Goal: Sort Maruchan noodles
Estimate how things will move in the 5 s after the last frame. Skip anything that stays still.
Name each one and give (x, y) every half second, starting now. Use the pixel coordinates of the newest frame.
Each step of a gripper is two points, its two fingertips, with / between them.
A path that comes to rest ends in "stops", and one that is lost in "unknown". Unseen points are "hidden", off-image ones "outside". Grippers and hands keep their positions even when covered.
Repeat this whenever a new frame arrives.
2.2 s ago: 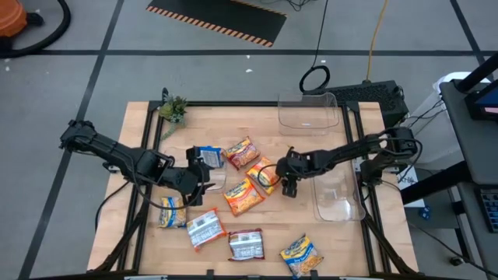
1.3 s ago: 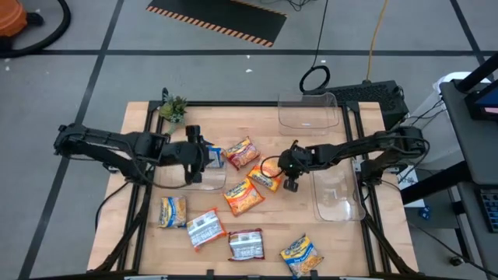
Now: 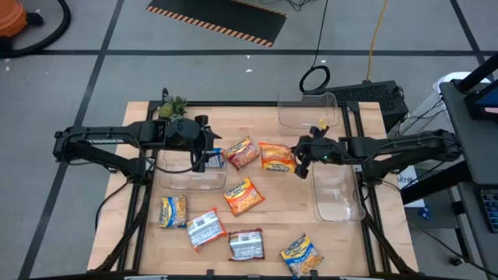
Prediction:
orange noodle packet: (277, 157) (291, 151) (311, 155) (325, 163) (331, 164) (331, 170) stops
robot's left gripper: (221, 139)/(221, 153) (223, 138)/(222, 152) (220, 143)/(220, 156) (225, 139)/(226, 153) (226, 139)/(227, 152) (226, 138)/(227, 152) (228, 137)/(229, 151) (230, 136)/(230, 151) (230, 137)/(231, 151) (231, 141)/(231, 155) (229, 151)/(229, 166)
robot's right gripper: (288, 150)/(288, 150) (306, 146)/(306, 146) (331, 151)/(331, 151) (344, 156)/(344, 156) (349, 165)/(349, 165) (348, 170)/(348, 170) (333, 171)/(333, 171) (342, 168)/(342, 168) (339, 164)/(342, 162) (319, 149)/(322, 146) (288, 148)/(291, 144)

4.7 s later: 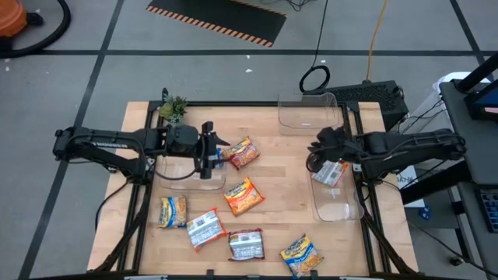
robot's left gripper: (230, 145)/(230, 160) (229, 154)/(228, 168) (225, 162)/(224, 176) (219, 169)/(219, 183) (219, 169)/(220, 183) (217, 173)/(218, 187) (216, 171)/(219, 185) (221, 174)/(223, 189) stops
robot's right gripper: (307, 148)/(310, 145) (278, 151)/(280, 147) (260, 161)/(262, 157) (257, 175)/(258, 171) (260, 176)/(261, 171) (260, 171)/(261, 166) (260, 177)/(261, 171) (260, 167)/(262, 158) (259, 161)/(261, 151) (258, 160)/(260, 151) (255, 158)/(256, 154)

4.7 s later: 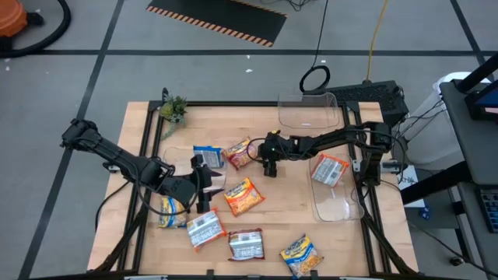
dark red noodle packet: (241, 153) (241, 154) (243, 154) (251, 153) (258, 151) (264, 149) (267, 144) (275, 128) (282, 111) (293, 106) (288, 106)
robot's left gripper: (222, 175)/(224, 189) (225, 171)/(227, 185) (227, 169)/(229, 183) (227, 167)/(229, 181) (235, 166)/(237, 181) (246, 157)/(253, 175) (249, 154)/(257, 175) (241, 156)/(248, 175) (243, 155)/(249, 172) stops
robot's right gripper: (258, 161)/(259, 152) (254, 158)/(254, 157) (256, 157)/(256, 157) (262, 153)/(262, 153) (269, 145)/(269, 145) (270, 144)/(270, 144) (272, 140)/(272, 140) (280, 123)/(280, 123) (288, 104)/(288, 104) (296, 96)/(296, 96) (292, 95)/(292, 95)

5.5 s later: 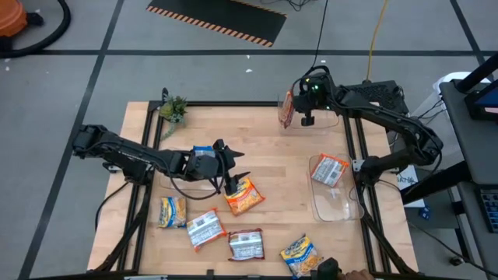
dark red noodle packet: (287, 109) (296, 114) (301, 118) stops
robot's left gripper: (244, 155)/(249, 172) (245, 156)/(250, 173) (245, 163)/(249, 181) (233, 191)/(234, 210) (229, 212)/(229, 232) (238, 230)/(236, 250) (229, 234)/(225, 252) (231, 224)/(226, 240) (234, 221)/(229, 237) stops
robot's right gripper: (292, 99)/(292, 99) (291, 94)/(292, 89) (291, 121)/(293, 113) (293, 169)/(293, 161) (285, 179)/(285, 171) (278, 192)/(277, 184) (280, 197)/(278, 188) (279, 197)/(278, 188) (280, 197)/(278, 189) (280, 200)/(279, 191) (279, 194)/(277, 185)

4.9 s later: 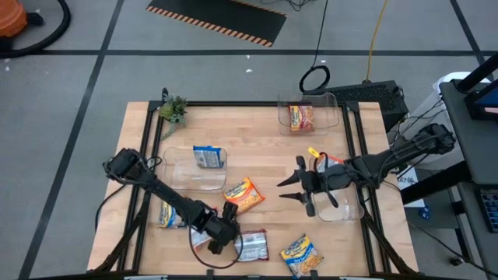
dark red noodle packet with white label: (251, 245) (251, 244) (252, 243) (252, 236) (250, 203) (249, 188) (247, 178) (246, 180) (246, 180) (245, 187) (245, 192)
robot's left gripper: (238, 224)/(233, 237) (237, 229)/(233, 238) (238, 232)/(238, 233) (242, 223)/(242, 223) (244, 197)/(244, 197) (242, 175)/(242, 175) (242, 170)/(242, 170) (241, 172)/(241, 172) (241, 172)/(241, 172) (241, 181)/(241, 181) (240, 187)/(240, 187)
robot's right gripper: (279, 195)/(278, 186) (277, 187)/(276, 177) (275, 180)/(274, 171) (275, 180)/(275, 171) (270, 178)/(270, 169) (268, 174)/(270, 162) (268, 175)/(269, 164) (268, 181)/(268, 170) (266, 182)/(267, 170) (264, 181)/(264, 168) (259, 189)/(257, 177)

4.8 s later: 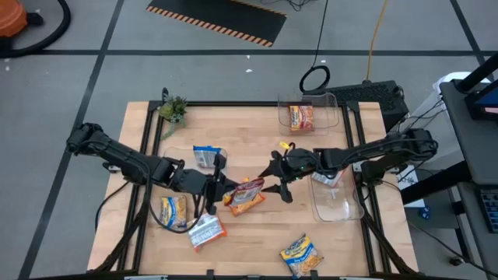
dark red noodle packet with white label: (245, 192) (244, 192) (244, 192) (245, 188) (253, 167) (270, 126) (290, 107) (300, 103) (294, 103) (294, 109) (297, 113)
robot's left gripper: (241, 185)/(241, 185) (240, 187)/(240, 187) (241, 187)/(241, 187) (241, 185)/(240, 186) (238, 167)/(239, 177) (230, 167)/(231, 177) (225, 170)/(227, 180) (226, 169)/(227, 179) (227, 170)/(228, 180) (228, 171)/(229, 181) (233, 176)/(233, 186)
robot's right gripper: (260, 190)/(258, 177) (260, 190)/(258, 182) (259, 185)/(259, 184) (258, 175)/(258, 175) (259, 158)/(259, 158) (276, 112)/(276, 112) (302, 85)/(302, 85) (310, 85)/(310, 85) (299, 89)/(299, 89) (301, 99)/(301, 99) (315, 111)/(315, 111)

